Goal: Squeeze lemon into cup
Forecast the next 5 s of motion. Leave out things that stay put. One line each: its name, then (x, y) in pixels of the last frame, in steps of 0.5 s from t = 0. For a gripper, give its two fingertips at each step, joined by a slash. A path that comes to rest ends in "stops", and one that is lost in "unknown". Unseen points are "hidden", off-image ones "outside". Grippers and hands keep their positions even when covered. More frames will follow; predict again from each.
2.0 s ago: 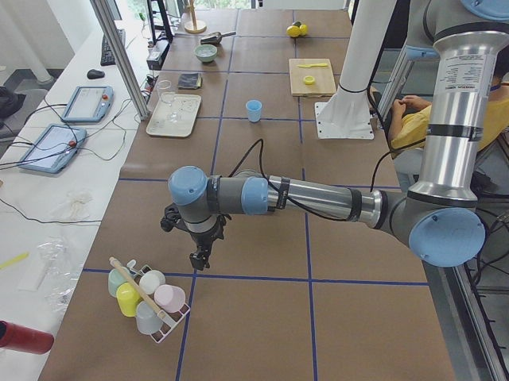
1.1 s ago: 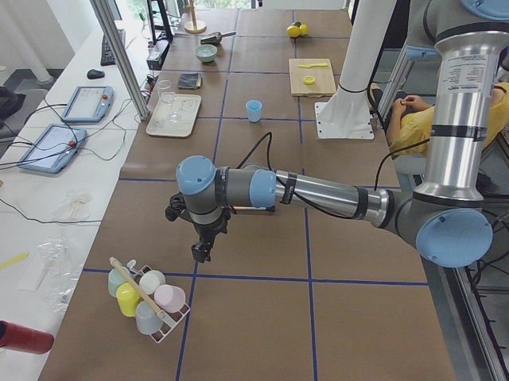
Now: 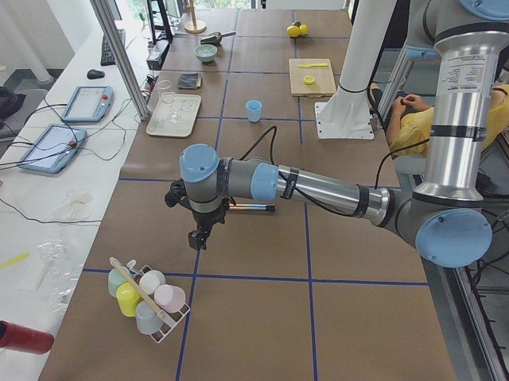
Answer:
robot's left gripper: (203, 248)/(221, 224) (205, 244)/(222, 221) (205, 242)/(222, 220) (203, 242)/(221, 220) (202, 239)/(220, 217) (202, 236)/(220, 214) stops
robot's right gripper: (264, 8)/(262, 4) (274, 23)/(272, 19) (285, 40)/(284, 36) (299, 59)/(298, 53) (307, 68)/(305, 61) (310, 73)/(309, 66) (310, 80)/(310, 73) (310, 82)/(310, 74) (309, 84)/(309, 76) stops

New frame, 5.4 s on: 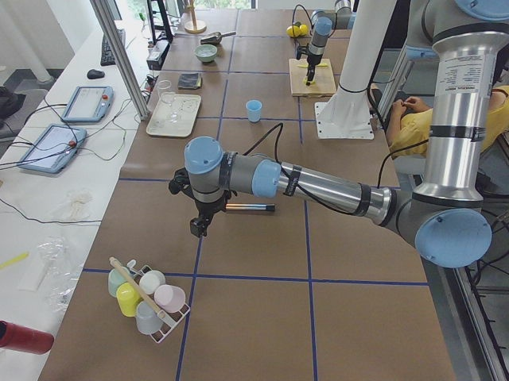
yellow lemon slice: (309, 79) (309, 79) (309, 78) (307, 77) (302, 77) (291, 80) (272, 88) (257, 95) (256, 98) (255, 101) hidden
robot's right gripper: (307, 85)/(307, 77) (307, 84)/(307, 78) (307, 81)/(307, 76) (306, 79)/(307, 74) (300, 78)/(301, 74) (282, 83)/(284, 79) (262, 89)/(264, 86) (250, 98)/(253, 95) (248, 103)/(251, 100) stops

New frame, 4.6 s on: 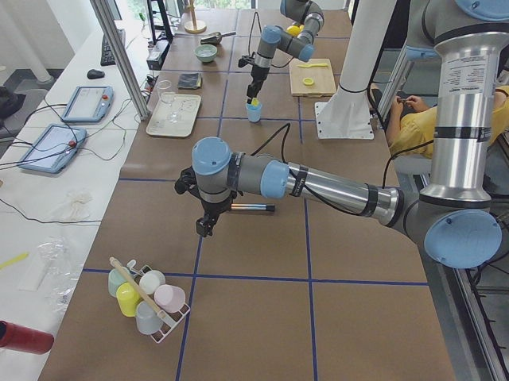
steel muddler with black tip: (249, 207) (249, 207) (249, 207) (249, 207) (249, 207) (249, 207) (249, 207) (249, 207) (249, 204) (248, 199) (248, 181)
robot's left gripper: (209, 233)/(227, 211) (209, 232)/(227, 210) (210, 223)/(225, 200) (222, 210)/(231, 189) (226, 208)/(232, 189) (229, 214)/(233, 195) (232, 215)/(234, 197) (233, 216)/(236, 198) (237, 215)/(240, 199) (239, 210)/(240, 204) (237, 187)/(239, 182)
robot's right gripper: (249, 105)/(253, 101) (249, 105)/(255, 99) (248, 98)/(255, 92) (253, 73)/(258, 67) (260, 56)/(263, 49) stops

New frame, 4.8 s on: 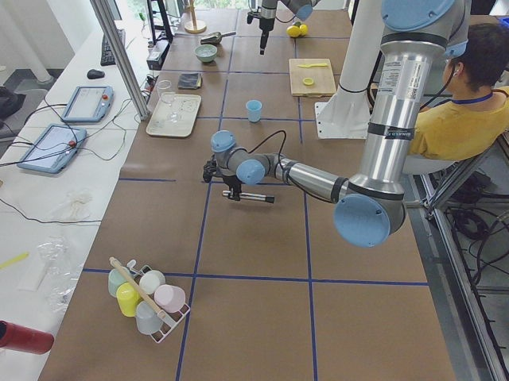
steel muddler with black tip: (248, 196) (248, 149) (248, 102) (246, 84) (244, 78) (244, 78) (246, 81) (248, 86) (250, 92) (252, 95) (252, 86)
robot's left gripper: (238, 200)/(239, 195) (234, 154)/(236, 149) (236, 100)/(240, 95) (235, 70)/(239, 67) (236, 70)/(240, 67) (235, 72)/(239, 68) (240, 78)/(244, 75) (243, 85)/(246, 82) (246, 90)/(249, 87) stops

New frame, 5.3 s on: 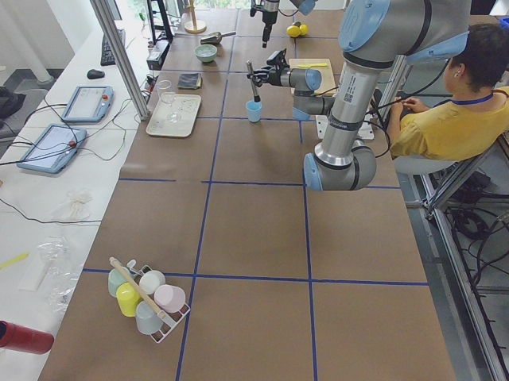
steel muddler with black tip: (253, 82) (252, 88) (252, 95) (252, 106) (255, 146) (258, 186) (258, 198) (257, 208) (256, 212) stops
robot's left gripper: (247, 78)/(250, 75) (247, 60)/(251, 57) (244, 72)/(249, 69) (242, 103)/(245, 99) (240, 150)/(242, 144) (248, 194)/(250, 189) (252, 212)/(253, 207) (247, 215)/(248, 209) (246, 216)/(247, 210) (243, 219)/(245, 204) (221, 209)/(228, 190)
robot's right gripper: (264, 48)/(267, 41) (266, 46)/(269, 39) (266, 46)/(269, 39) (267, 47)/(269, 39) (267, 46)/(270, 39) (267, 46)/(270, 39) (267, 46)/(270, 39) (267, 46)/(270, 39) (267, 46)/(270, 39) (268, 45)/(271, 38) (262, 29)/(265, 23)

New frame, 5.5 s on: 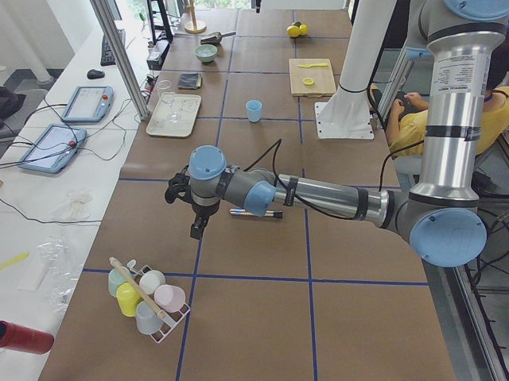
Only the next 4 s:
robot's left gripper: (199, 235)/(210, 211) (202, 244)/(212, 219) (223, 258)/(231, 231) (239, 267)/(246, 239) (234, 263)/(239, 236) (225, 244)/(230, 218) (224, 254)/(234, 228) (223, 268)/(234, 241) (221, 268)/(231, 241)

